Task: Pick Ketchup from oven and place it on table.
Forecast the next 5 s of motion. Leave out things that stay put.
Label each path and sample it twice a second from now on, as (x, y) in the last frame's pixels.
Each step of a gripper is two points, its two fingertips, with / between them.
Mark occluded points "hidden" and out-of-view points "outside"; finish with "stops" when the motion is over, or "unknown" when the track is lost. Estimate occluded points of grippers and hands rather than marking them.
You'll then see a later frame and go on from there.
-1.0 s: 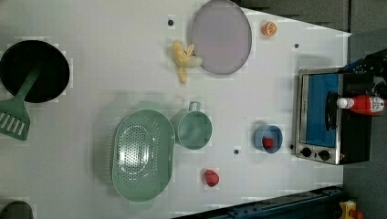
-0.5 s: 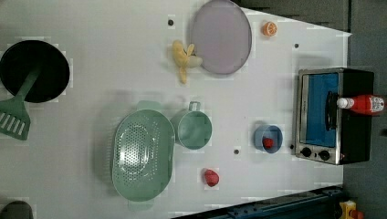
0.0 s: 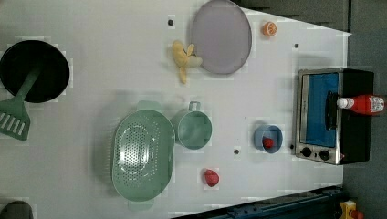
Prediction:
red ketchup bottle: (364, 105) (364, 105) (364, 105) (364, 105) (365, 105) (370, 105) (385, 103) hidden (361, 73) (286, 102) (263, 115)
black robot gripper: outside outside outside (383, 96)/(382, 117) (369, 91)/(370, 119) (373, 93)/(374, 117) outside outside (347, 62)/(374, 80) (275, 94)/(299, 108) (253, 107)/(274, 119)

